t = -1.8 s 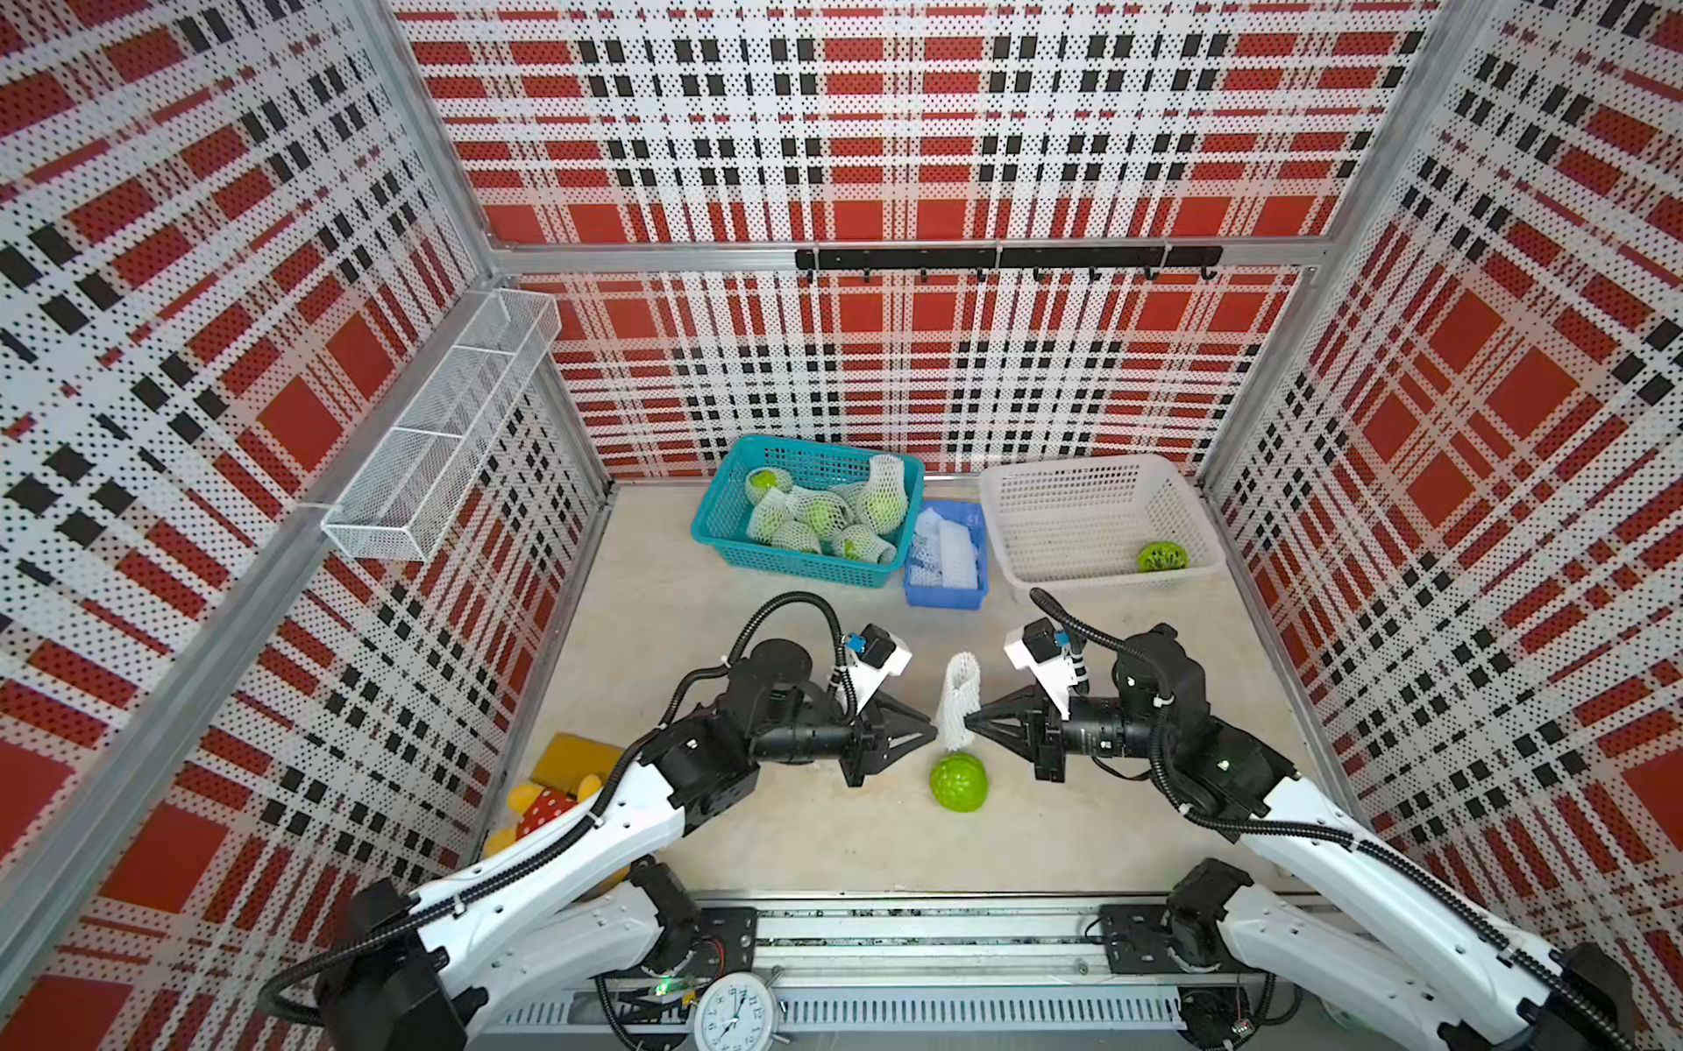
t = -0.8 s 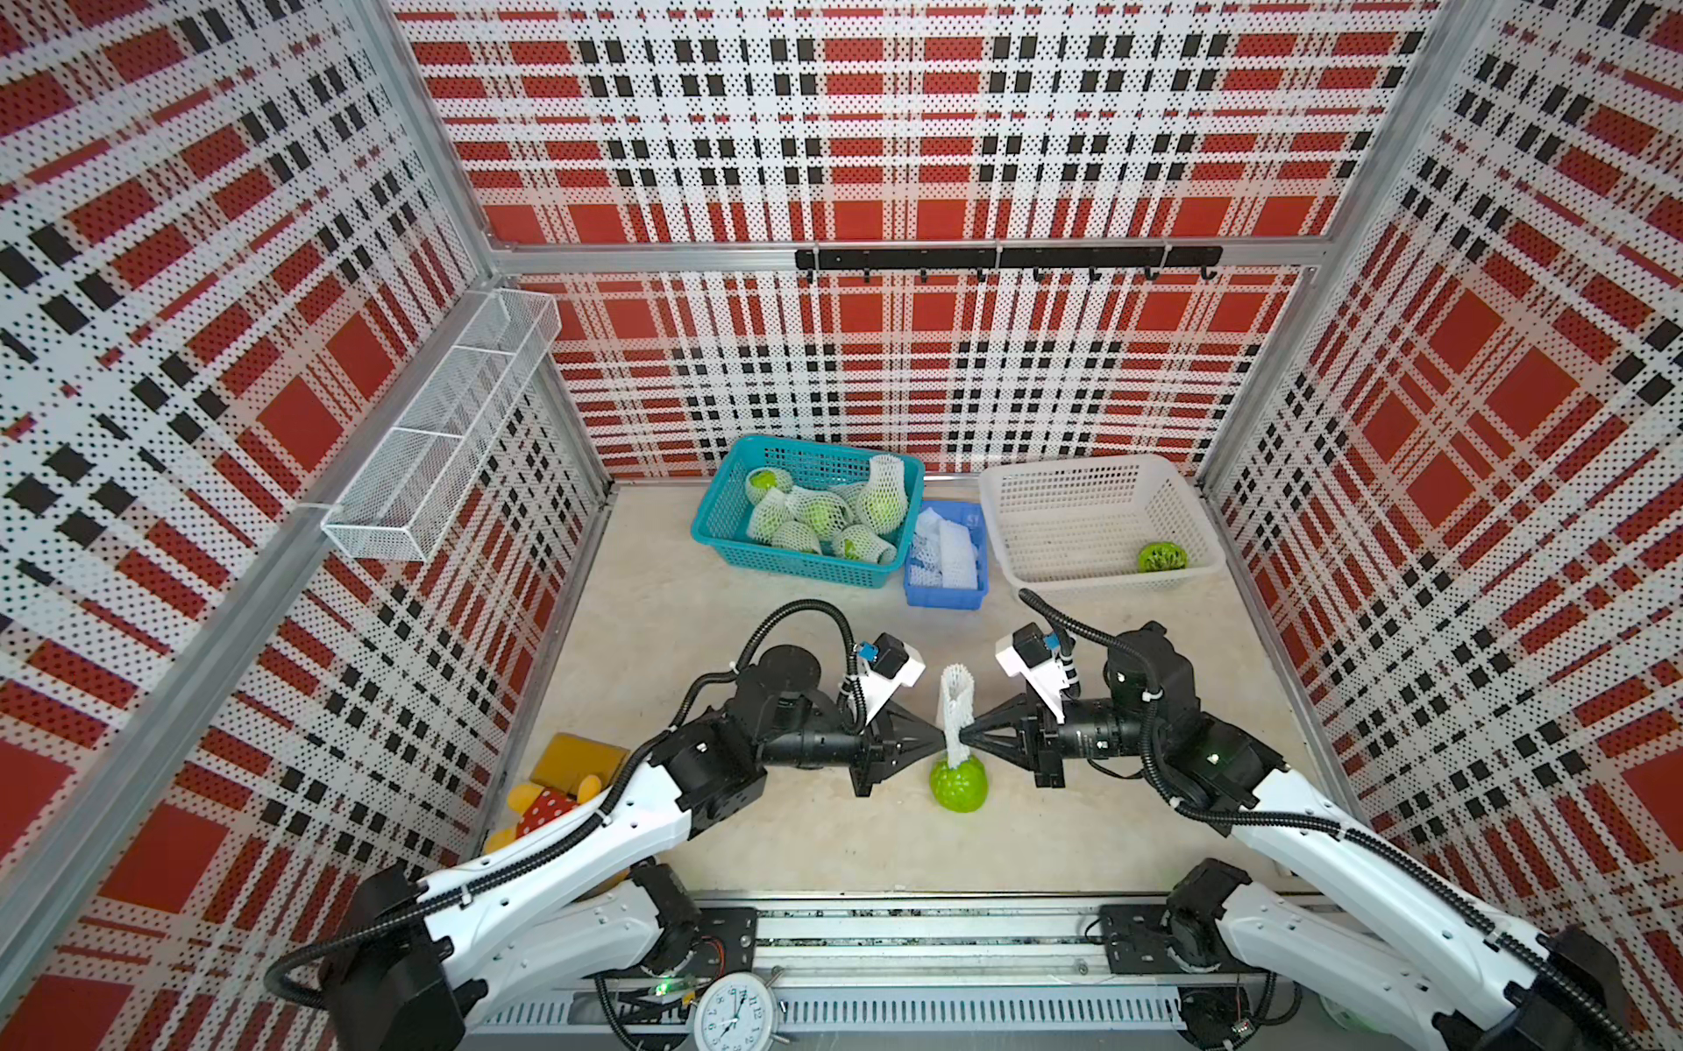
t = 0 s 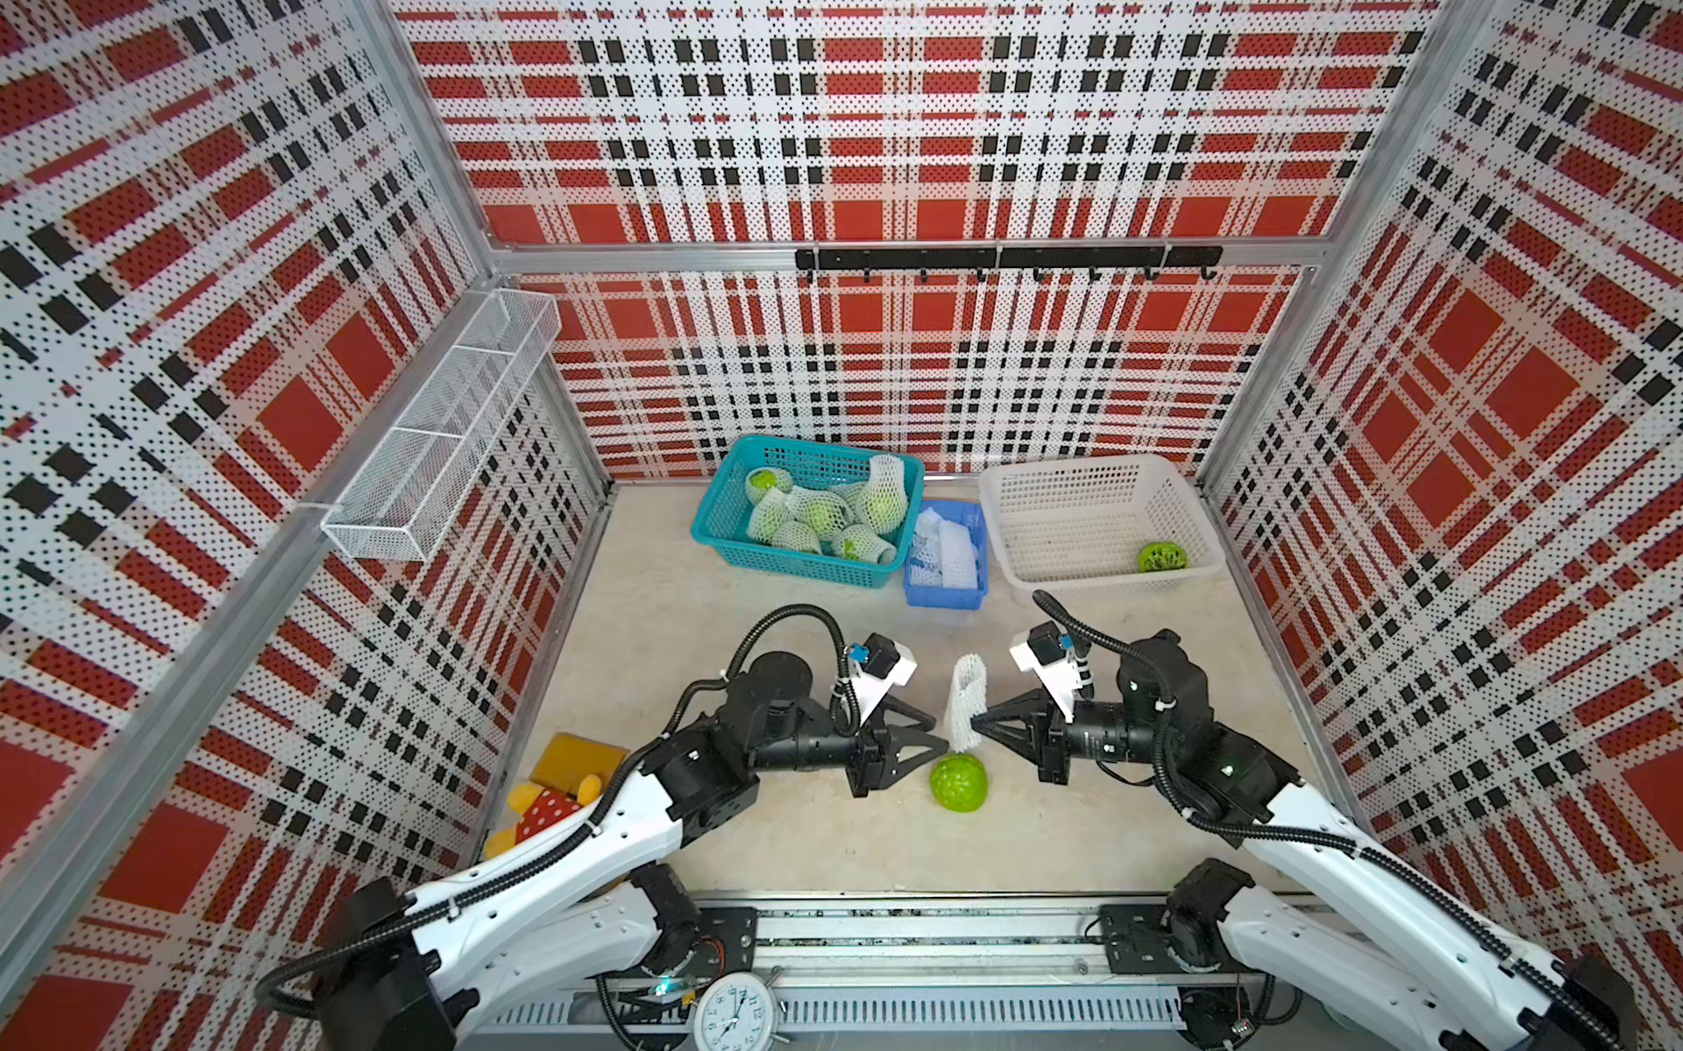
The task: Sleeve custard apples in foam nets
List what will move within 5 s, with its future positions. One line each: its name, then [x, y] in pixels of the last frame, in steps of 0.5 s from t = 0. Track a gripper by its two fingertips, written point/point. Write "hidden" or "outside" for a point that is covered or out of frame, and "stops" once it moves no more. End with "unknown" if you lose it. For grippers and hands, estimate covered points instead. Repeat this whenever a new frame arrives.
white foam net: [965, 702] [963, 709] [965, 707] [971, 709] [968, 722] stops
robot's left gripper: [936, 725]/[947, 748] [946, 729]/[961, 762] [953, 740]/[954, 744] [945, 730]/[946, 732] [938, 741]/[954, 767] [922, 728]/[944, 766] [933, 736]/[947, 772] [941, 747]/[944, 757] [942, 742]/[947, 753] [945, 753]/[951, 763] [950, 755]/[952, 757]
robot's right gripper: [973, 722]/[973, 721] [967, 731]/[968, 729] [969, 730]/[969, 729] [978, 723]/[979, 722] [979, 747]/[980, 746] [969, 758]/[969, 757] [965, 761]/[965, 760] [967, 762]/[967, 760] [973, 742]/[974, 740] stops

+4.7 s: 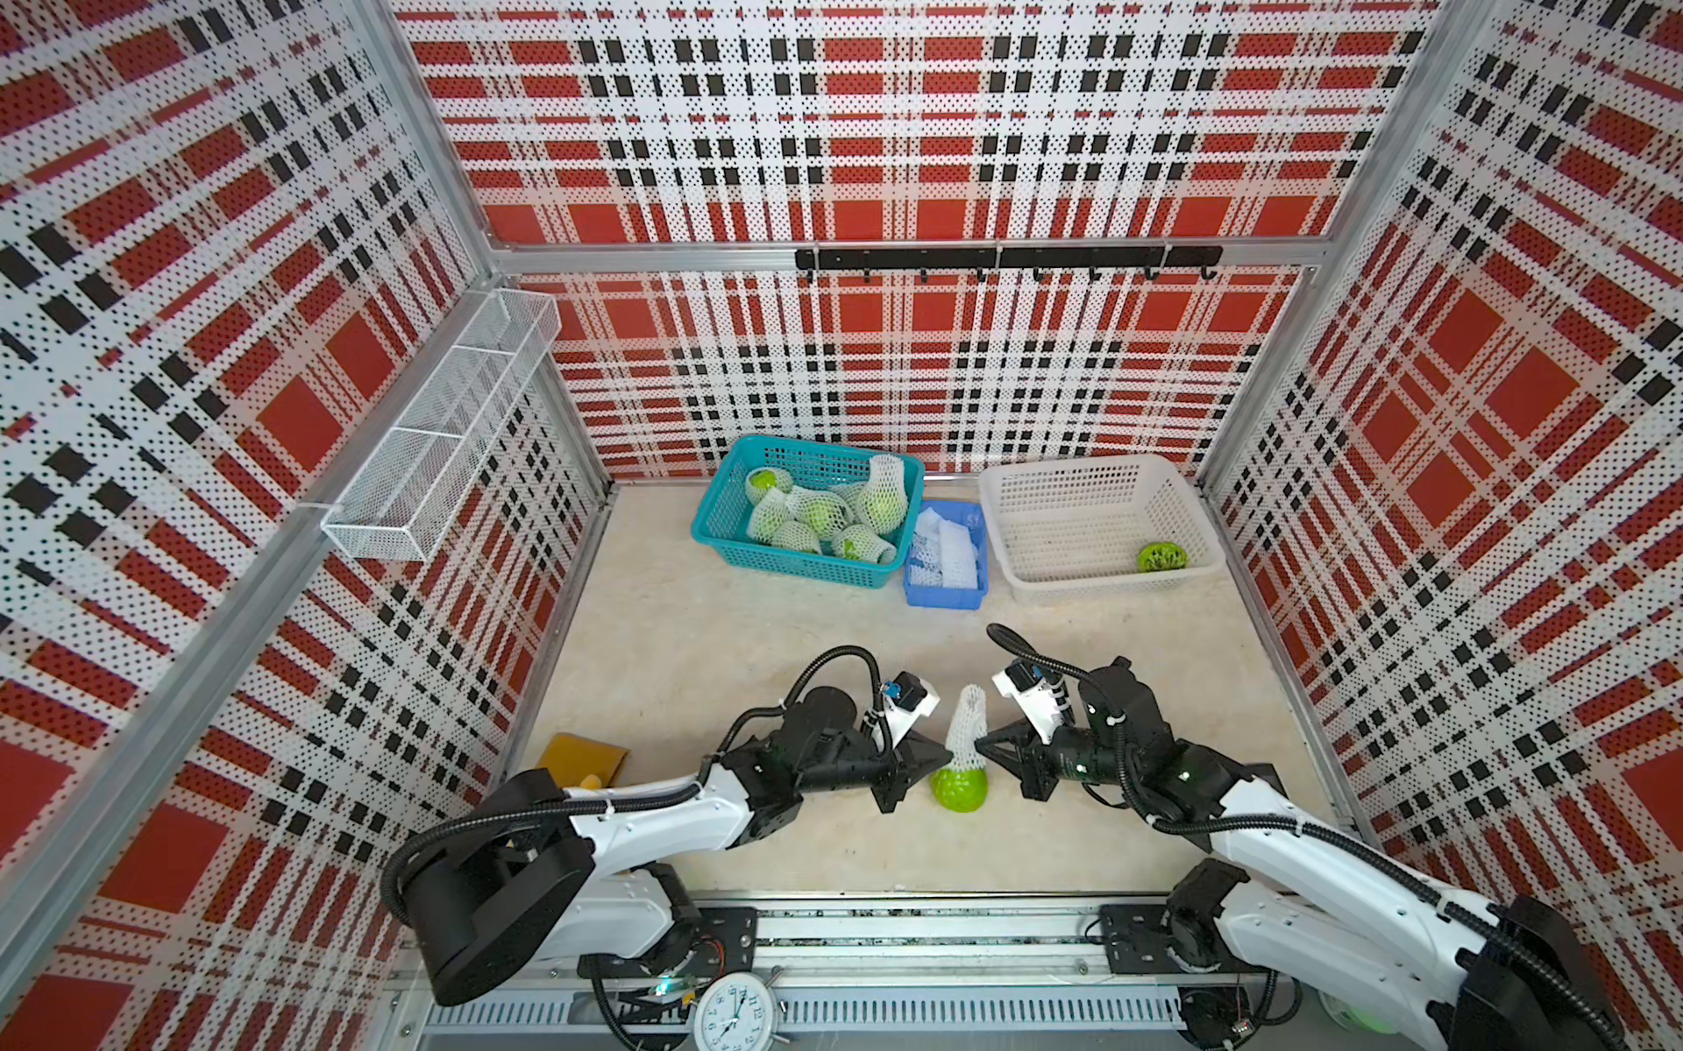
white foam net: [965, 730] [965, 733] [963, 748] [964, 757] [958, 761] [953, 765] [948, 769] [944, 776] [943, 778] stops
robot's left gripper: [949, 755]/[951, 758] [950, 758]/[951, 760] [950, 766]/[951, 768] [940, 778]/[941, 780] [935, 782]/[936, 783] [928, 782]/[928, 784] [919, 787]/[920, 789] [912, 792]/[913, 794] stops
robot's right gripper: [976, 747]/[977, 746] [974, 751]/[975, 750] [977, 766]/[978, 765] [983, 775]/[984, 774] [978, 780]/[979, 778] [974, 779]/[975, 778] [974, 785]/[976, 783] [969, 794]/[970, 793] [975, 800]/[976, 798] [967, 809]/[968, 808] [965, 822]/[966, 821]

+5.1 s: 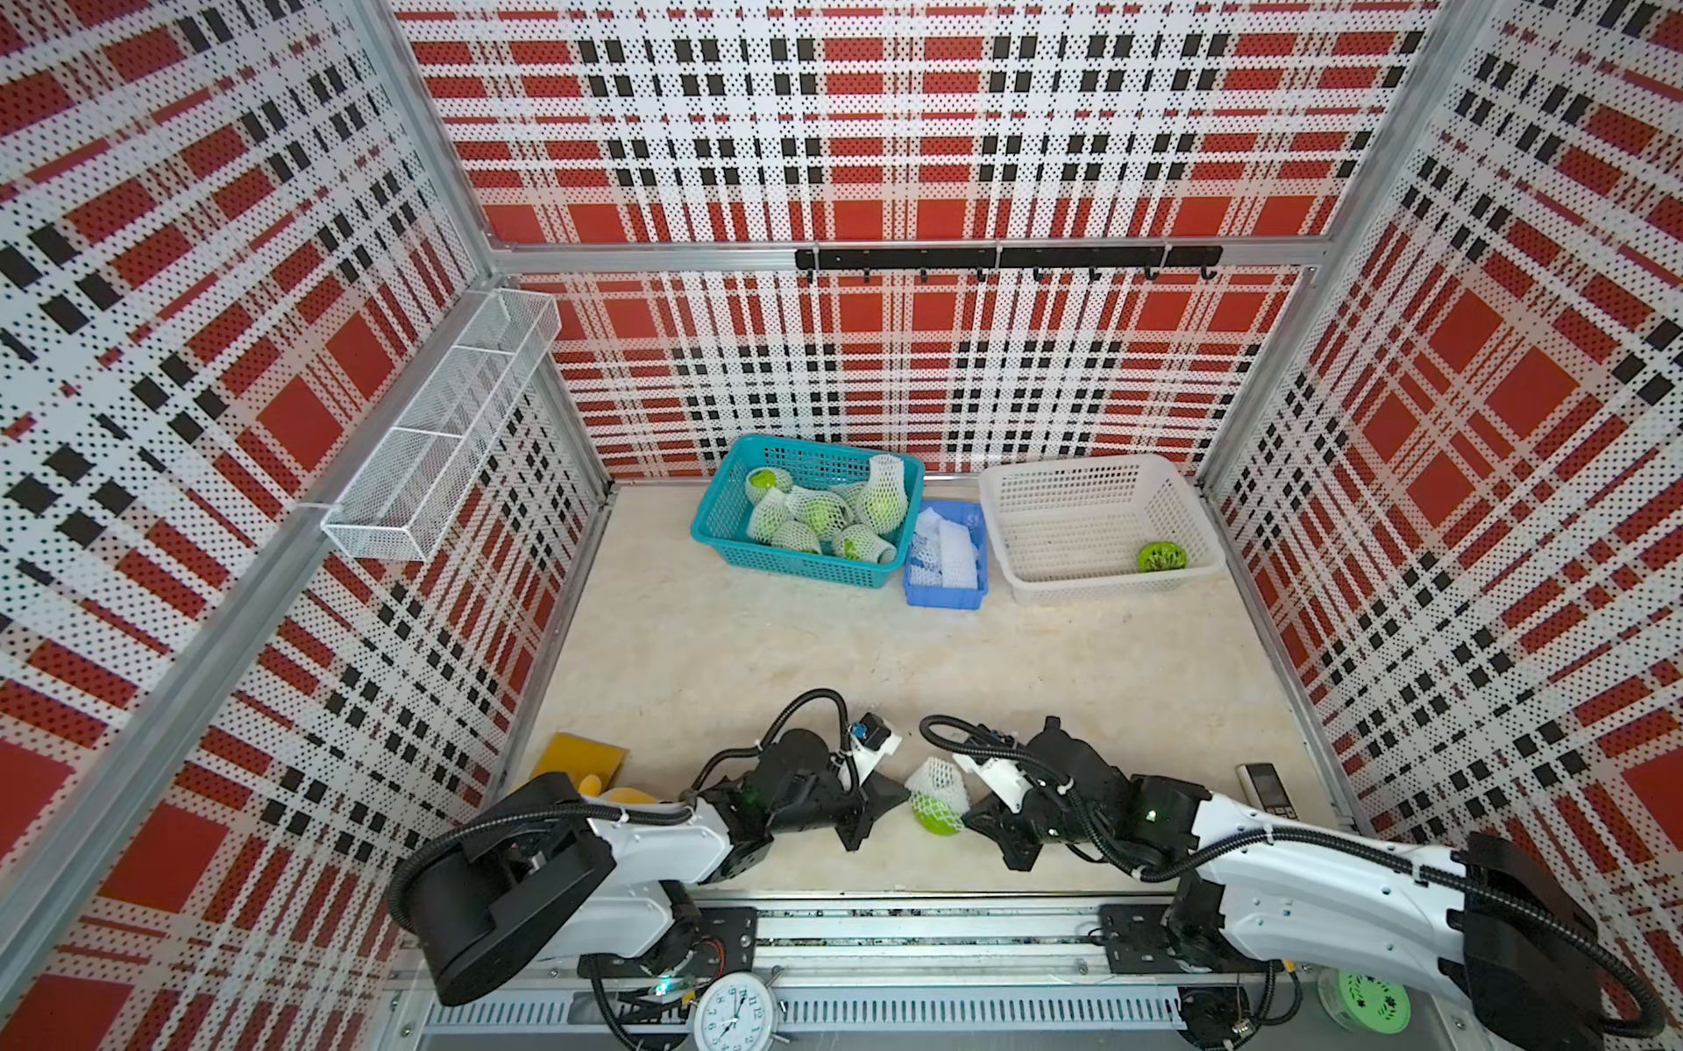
robot's right gripper: [964, 822]/[965, 821] [960, 828]/[961, 827] [971, 809]/[972, 807] [973, 806]/[975, 803] [971, 809]/[980, 799] stops

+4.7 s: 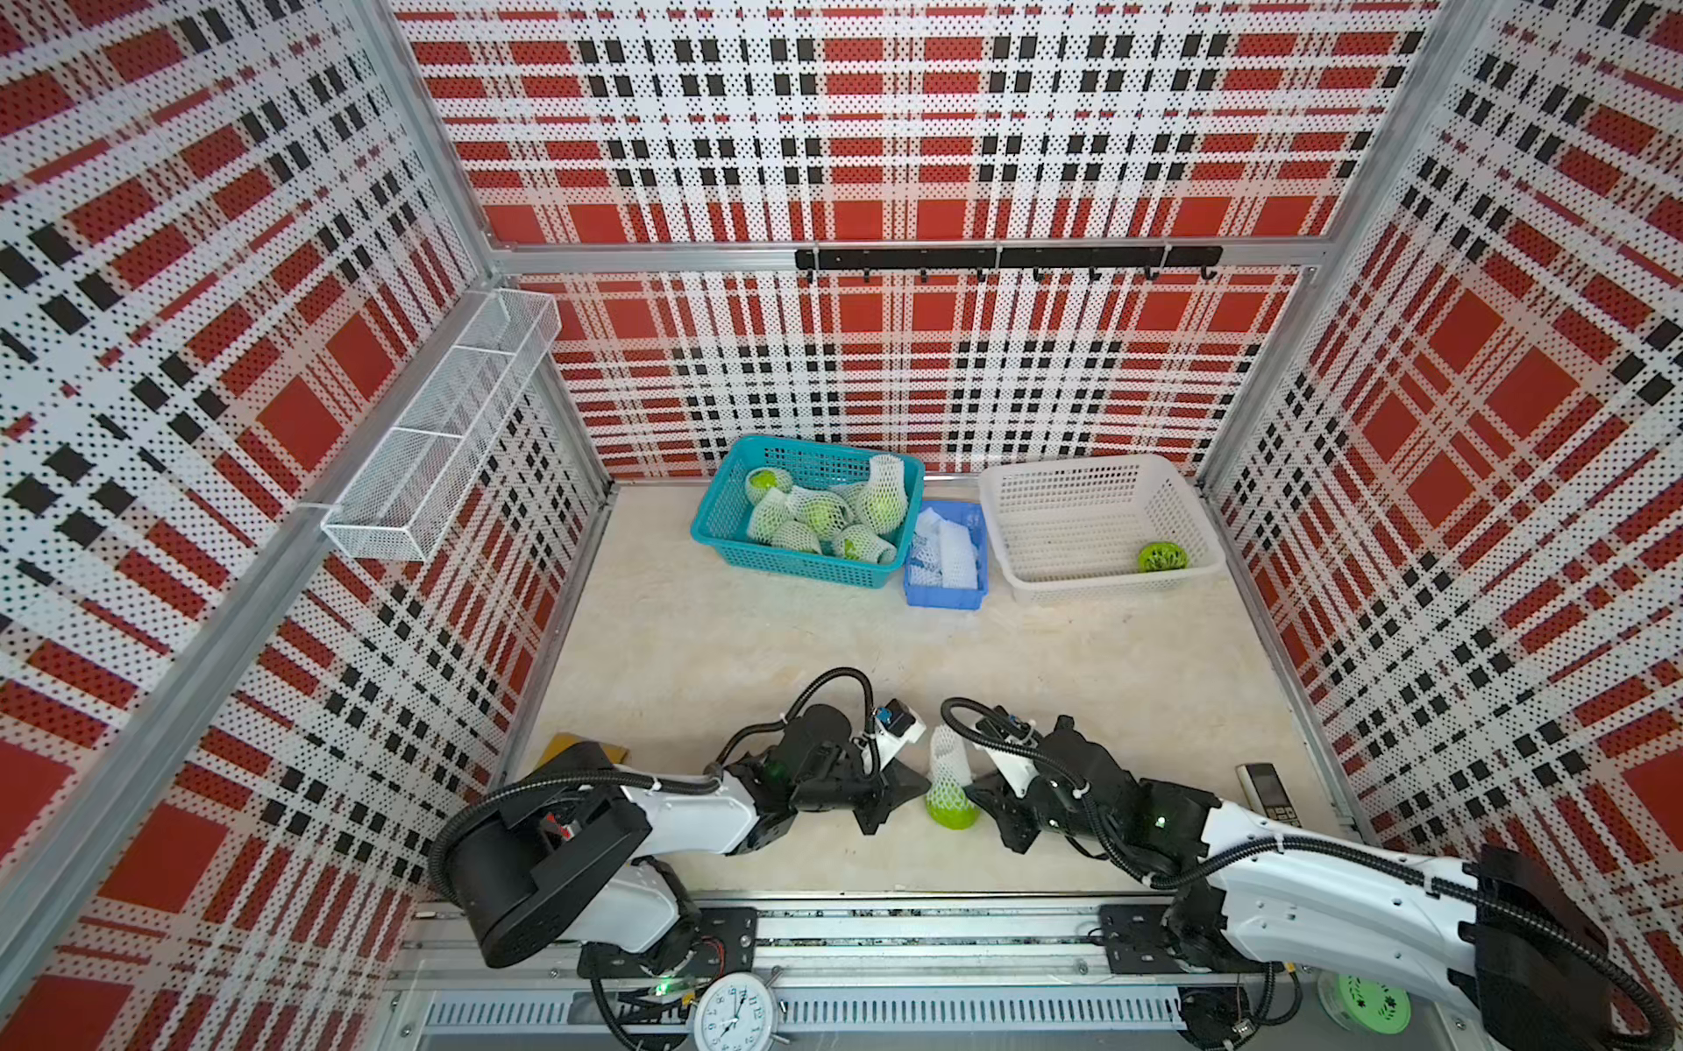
white foam net: [949, 770] [957, 772] [956, 774] [954, 772] [951, 774] [949, 777] [948, 784] [948, 792] [957, 797] stops
robot's left gripper: [928, 787]/[929, 789] [929, 786]/[930, 787] [921, 774]/[934, 796] [925, 768]/[941, 796] [936, 778]/[940, 784] [934, 784]/[936, 788] [925, 795]/[927, 800] [925, 810]/[928, 816] [930, 817]/[933, 823] [940, 807]/[943, 813] [939, 804]/[943, 812]
robot's right gripper: [966, 793]/[969, 789] [975, 793]/[976, 792] [974, 794]/[975, 793] [969, 796]/[970, 795] [968, 796]/[969, 795] [969, 795]/[970, 794] [972, 802]/[972, 801] [970, 806]/[971, 805] [983, 813]/[984, 812] [993, 816]/[995, 815] [989, 832]/[990, 831]

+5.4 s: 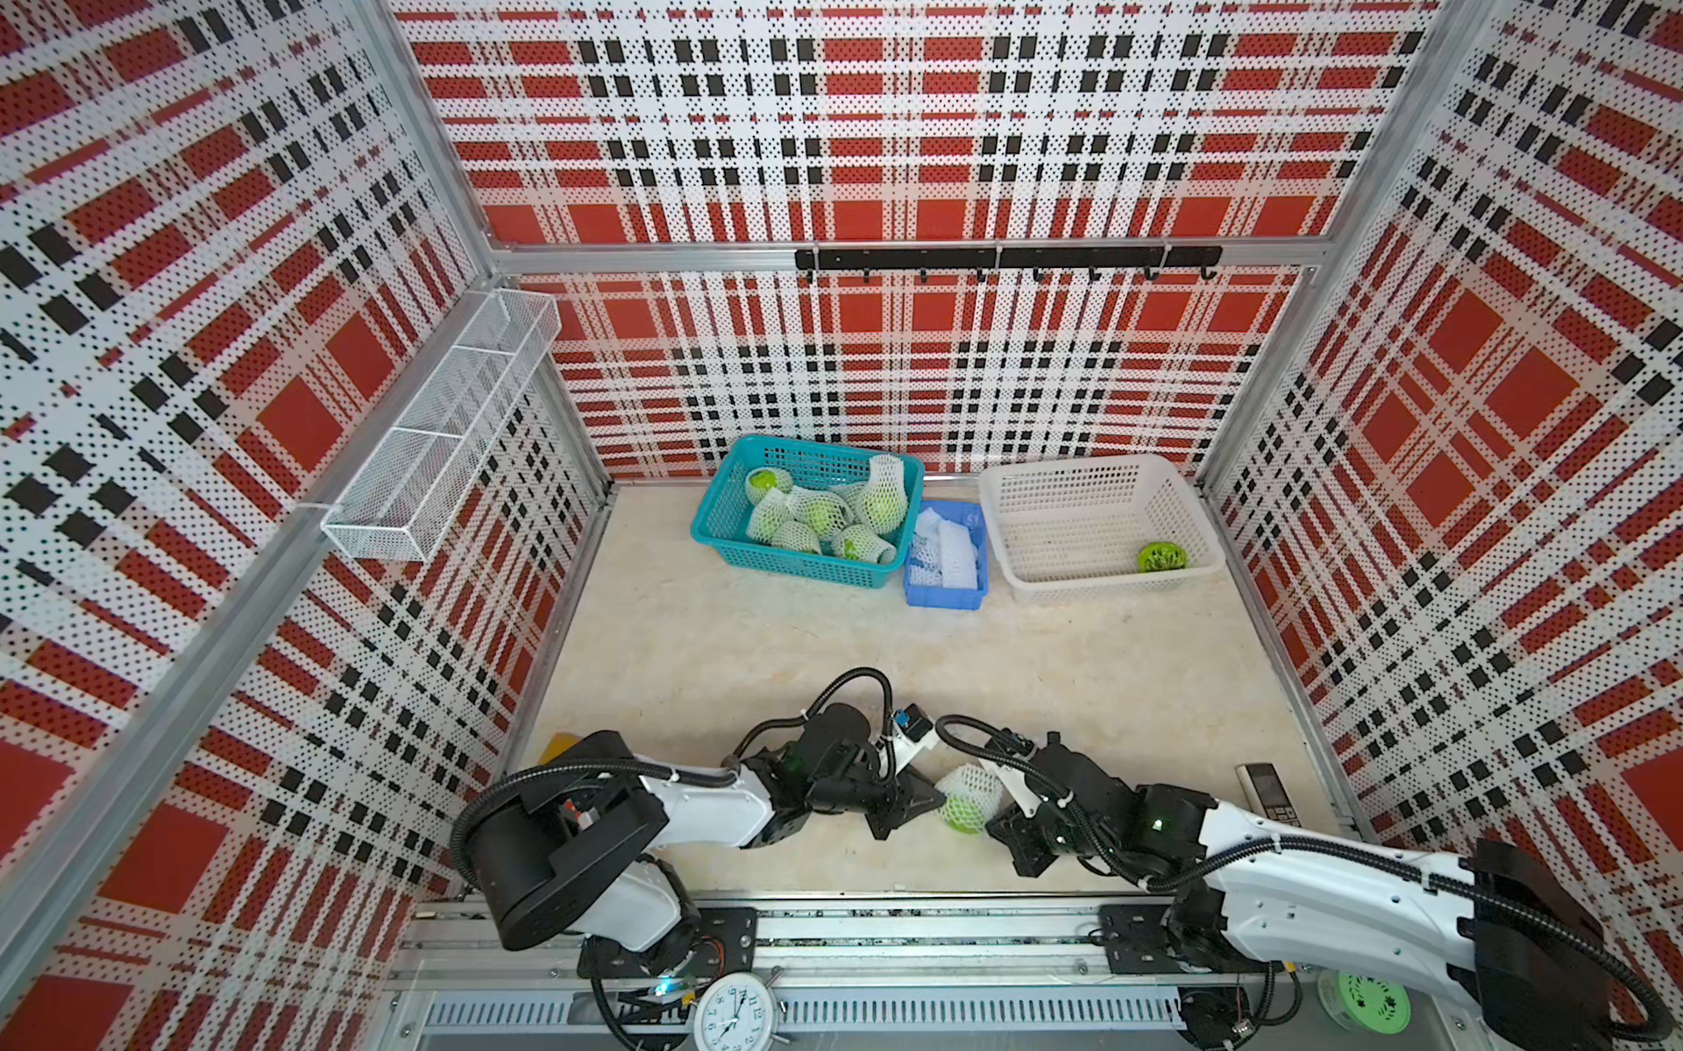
green custard apple: [968, 804] [968, 792] [963, 777] stops
robot's left gripper: [939, 797]/[944, 806] [938, 804]/[943, 812] [933, 806]/[938, 814] [929, 779]/[939, 795] [922, 778]/[932, 791] [930, 770]/[940, 782] [936, 770]/[942, 778] [938, 772]/[939, 773] stops
robot's right gripper: [989, 830]/[990, 829] [996, 808]/[997, 808] [1005, 793]/[1006, 793] [989, 789]/[991, 788] [987, 789]/[988, 788] [987, 788]/[988, 787] [987, 788]/[988, 787] [983, 788]/[994, 781] [988, 781]/[1013, 764] [1001, 753]/[1026, 751] [974, 753]/[994, 753]

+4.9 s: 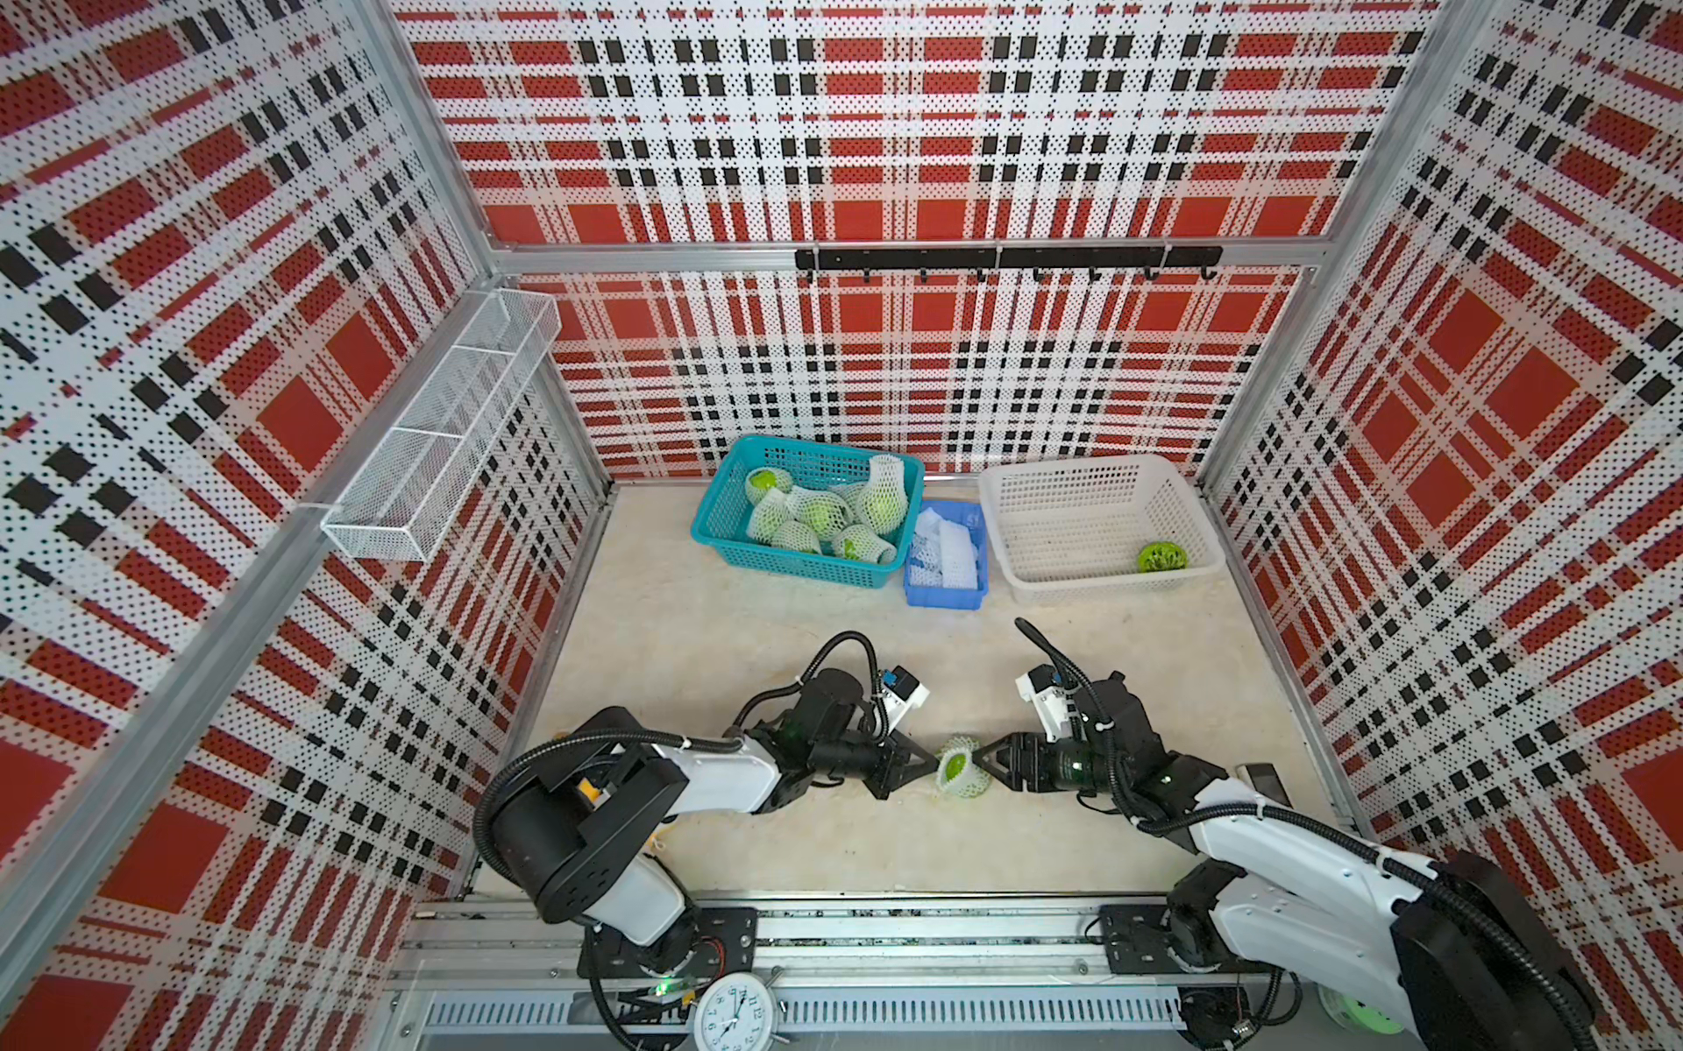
green custard apple: [963, 770] [965, 770] [965, 767] [965, 763] [961, 760] [954, 748] [948, 731] stops
white foam net: [963, 767] [965, 765] [968, 762] [970, 760] [968, 757] [958, 746] [951, 730] stops
robot's left gripper: [936, 765]/[937, 766] [937, 763]/[938, 763] [937, 763]/[938, 764] [937, 763]/[937, 764] [931, 762]/[932, 763] [921, 754]/[922, 754] [915, 736]/[916, 737] stops
robot's right gripper: [975, 757]/[997, 757] [978, 751]/[987, 751] [991, 747]/[991, 747] [997, 748]/[997, 748] [998, 752]/[999, 752] [989, 736]/[990, 736] [981, 715]/[982, 715] [975, 697]/[976, 697] [978, 713]/[979, 713] stops

